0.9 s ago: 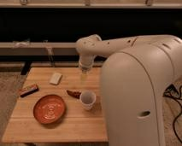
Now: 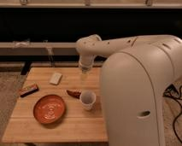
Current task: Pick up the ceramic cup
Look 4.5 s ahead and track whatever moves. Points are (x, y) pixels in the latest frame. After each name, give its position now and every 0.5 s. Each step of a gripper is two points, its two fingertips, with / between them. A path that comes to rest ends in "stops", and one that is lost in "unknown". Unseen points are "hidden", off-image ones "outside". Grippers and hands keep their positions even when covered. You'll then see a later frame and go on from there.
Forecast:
white ceramic cup: (88, 100) (88, 100) (88, 100) (88, 100) (88, 100) (88, 100) (88, 100) (88, 97) (88, 92) (87, 87)
robot's right gripper: (82, 85)/(84, 69) (82, 85)/(84, 69) (82, 85)/(84, 69) (82, 85)/(84, 69) (83, 91)/(84, 74) (86, 97)/(87, 81) (88, 98)/(89, 82) (88, 95)/(89, 86) (88, 88)/(88, 86) (88, 81)/(88, 80)

